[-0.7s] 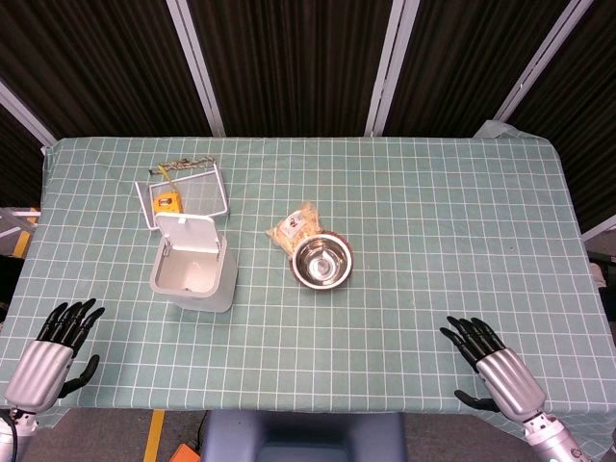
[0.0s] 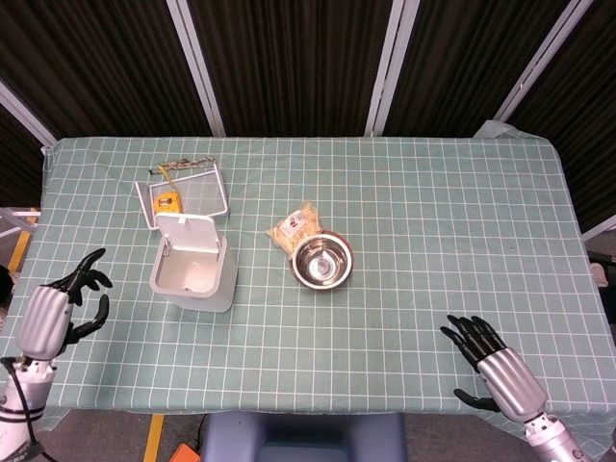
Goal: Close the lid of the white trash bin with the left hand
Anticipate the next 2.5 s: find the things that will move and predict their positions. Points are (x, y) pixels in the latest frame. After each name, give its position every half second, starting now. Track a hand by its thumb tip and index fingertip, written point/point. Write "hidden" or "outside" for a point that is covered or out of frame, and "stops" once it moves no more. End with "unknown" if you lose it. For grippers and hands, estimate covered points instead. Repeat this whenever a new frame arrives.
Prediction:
white trash bin lid: (188, 233) (188, 233) (187, 242) (187, 257) (189, 264) (189, 264)
left hand: (105, 295)/(105, 249) (144, 224)/(169, 201) (153, 237)/(179, 222) (146, 270)/(173, 261) (134, 304)/(155, 286) (110, 340)/(123, 302)
right hand: (454, 391)/(441, 328) (450, 393)/(433, 331) (449, 392)/(431, 331) (446, 396)/(428, 335) (446, 400)/(427, 338) (447, 401)/(427, 339)

